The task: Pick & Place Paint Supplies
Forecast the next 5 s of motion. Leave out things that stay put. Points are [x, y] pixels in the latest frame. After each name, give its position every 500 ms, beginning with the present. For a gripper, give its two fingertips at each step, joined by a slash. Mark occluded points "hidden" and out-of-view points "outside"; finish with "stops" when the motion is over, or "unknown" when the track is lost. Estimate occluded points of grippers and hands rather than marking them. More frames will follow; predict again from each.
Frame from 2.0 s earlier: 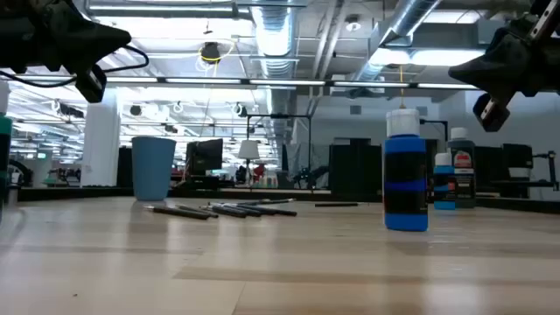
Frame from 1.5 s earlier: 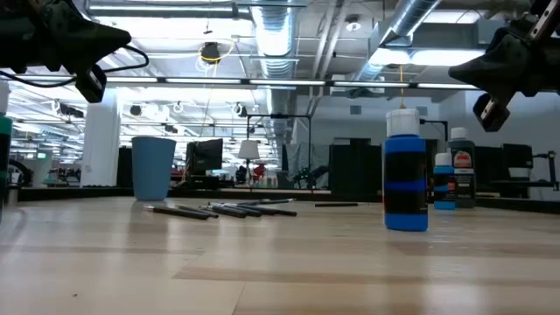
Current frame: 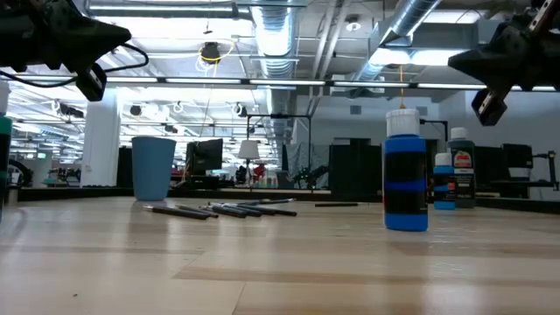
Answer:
light blue paint bottle: [444, 182] [444, 182] [444, 182] [444, 182] [444, 182] [444, 182] [444, 182] [444, 182] [445, 182] [448, 178] [463, 149]
robot's right gripper: [448, 60]/[448, 60] [457, 15]/[457, 15] [459, 46]/[466, 54] [455, 89]/[474, 89] [453, 98]/[472, 99] [454, 119]/[471, 122] [442, 135]/[456, 136] [439, 163]/[452, 161] [437, 168]/[445, 167] [440, 167]/[445, 167] [452, 130]/[457, 134]

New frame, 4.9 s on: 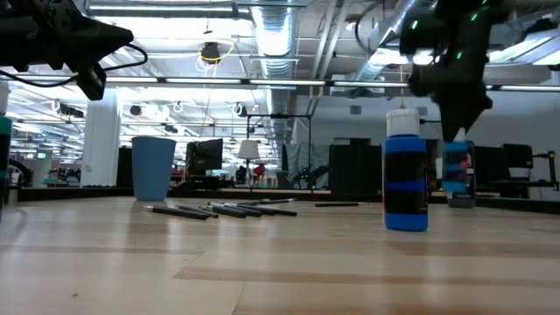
light blue paint bottle: [455, 160] [511, 79] hidden hidden hidden hidden hidden hidden hidden hidden hidden
robot's right gripper: [449, 139]/[454, 141] [514, 45]/[511, 62] outside outside outside outside outside [475, 43]/[447, 74] [425, 74]/[399, 96] [417, 115]/[390, 130] [408, 124]/[384, 136]

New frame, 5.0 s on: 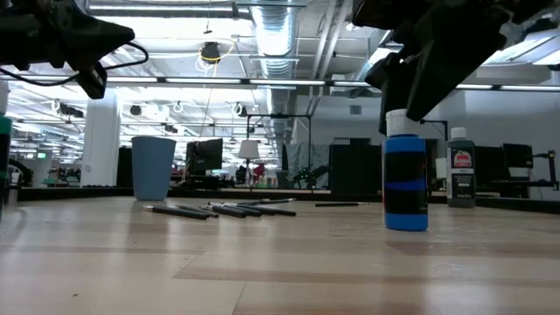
royal blue paint bottle: [405, 171] [407, 169] [438, 96] [533, 34] hidden hidden hidden hidden hidden hidden hidden
robot's right gripper: [408, 124]/[384, 136] [404, 131]/[393, 136] [434, 69]/[420, 81] outside outside outside outside outside outside outside outside

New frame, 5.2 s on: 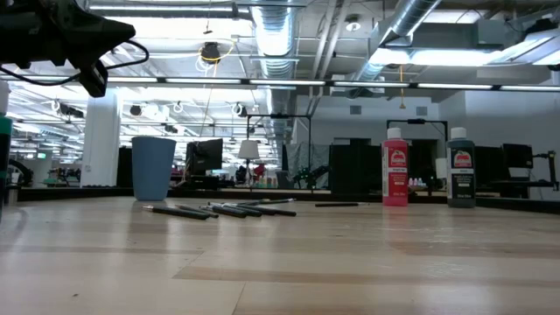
robot's right gripper: outside outside outside outside [456, 7]/[455, 21] [396, 77]/[408, 74] [387, 108]/[400, 106] [382, 118]/[395, 117] [388, 133]/[401, 131] [387, 137]/[399, 135] [388, 136]/[396, 135]

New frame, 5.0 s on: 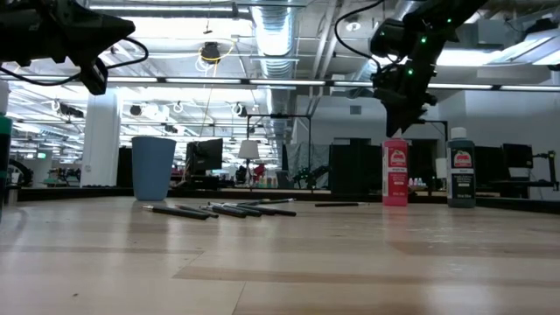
red paint bottle: [395, 168] [394, 167] [394, 166] [388, 159] [387, 145] [407, 107] [466, 70] [534, 34] [557, 12] hidden hidden
robot's right gripper: [388, 136]/[396, 135] [389, 136]/[394, 135] [386, 132]/[391, 132] [376, 120]/[380, 120] [379, 108]/[381, 110] [404, 57]/[404, 65] outside outside outside outside outside

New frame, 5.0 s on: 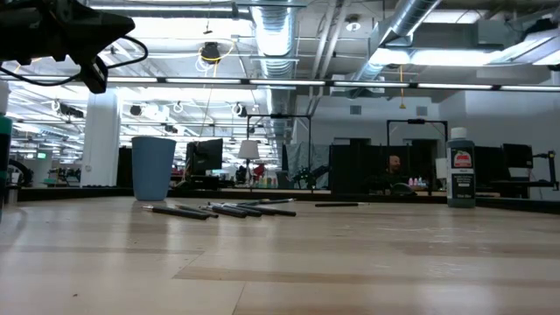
robot's right gripper: outside outside outside outside outside outside [445, 48]/[462, 52] [450, 79]/[469, 75] [448, 104]/[466, 101] [445, 134]/[463, 132] [450, 139]/[460, 138]

